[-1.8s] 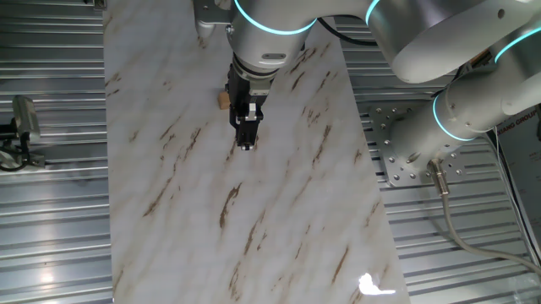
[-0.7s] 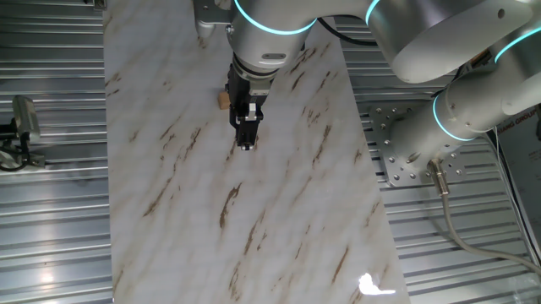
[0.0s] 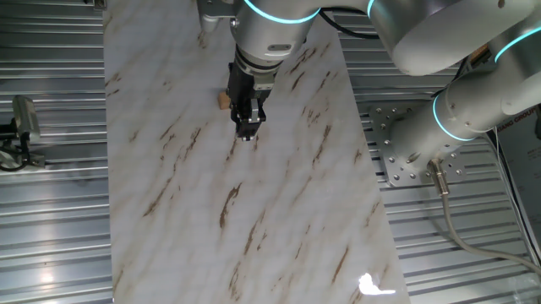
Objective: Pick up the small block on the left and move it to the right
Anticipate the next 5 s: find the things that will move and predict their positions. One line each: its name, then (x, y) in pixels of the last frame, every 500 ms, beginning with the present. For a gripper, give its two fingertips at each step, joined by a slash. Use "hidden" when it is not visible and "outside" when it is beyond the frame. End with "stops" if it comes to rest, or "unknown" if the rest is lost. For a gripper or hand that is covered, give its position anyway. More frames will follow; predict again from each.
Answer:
gripper: (241, 137)/(234, 106) (237, 125)/(236, 121) (237, 124)/(236, 121) (237, 124)/(236, 121) (237, 124)/(236, 121) (237, 124)/(236, 121) (237, 114)/(237, 114) (237, 107)/(237, 107) (236, 103)/(236, 103) (235, 100)/(235, 100) (233, 93)/(233, 93)

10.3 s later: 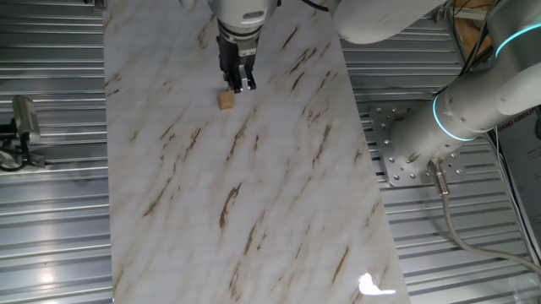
gripper: (233, 88)/(233, 88) (226, 88)/(226, 88) (223, 89)/(223, 89) (225, 92)/(225, 92) (223, 94)/(223, 94) (223, 96)/(223, 96) (223, 99)/(223, 99) (223, 101)/(223, 101) stops

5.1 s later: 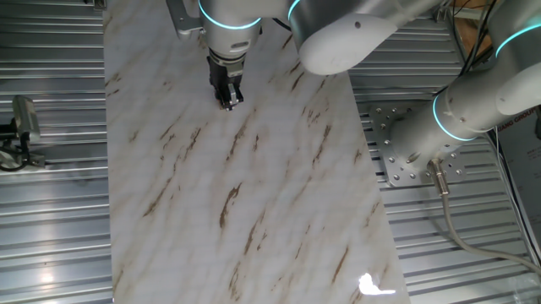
gripper: (223, 105)/(221, 99) (227, 113)/(219, 89) (228, 118)/(216, 83) (229, 117)/(217, 82) (228, 117)/(217, 83) (229, 117)/(217, 82) (227, 120)/(217, 91) (227, 119)/(217, 91) (226, 120)/(216, 91) (226, 118)/(218, 93) (223, 111)/(220, 102)

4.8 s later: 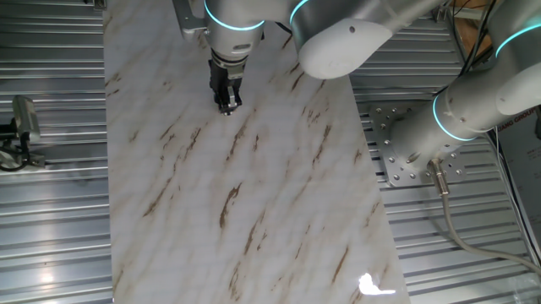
small wooden block: hidden (229, 102) (226, 98) (221, 96) (213, 105) (210, 114) (208, 126) (214, 140) (220, 154) stops
gripper: (223, 114)/(219, 100) (222, 111)/(219, 102) (220, 106)/(217, 97) (213, 105)/(210, 96) (205, 112)/(202, 102) (202, 121)/(200, 111) (203, 133)/(202, 123) (206, 146)/(206, 135) (209, 159)/(210, 148) stops

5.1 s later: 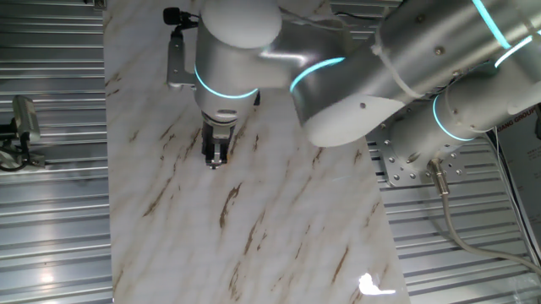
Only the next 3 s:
gripper: (212, 162)/(212, 151) (211, 168)/(209, 148) (212, 171)/(209, 135) (212, 157)/(206, 128) (201, 143)/(199, 136) (201, 140)/(201, 140) (202, 140)/(202, 140)

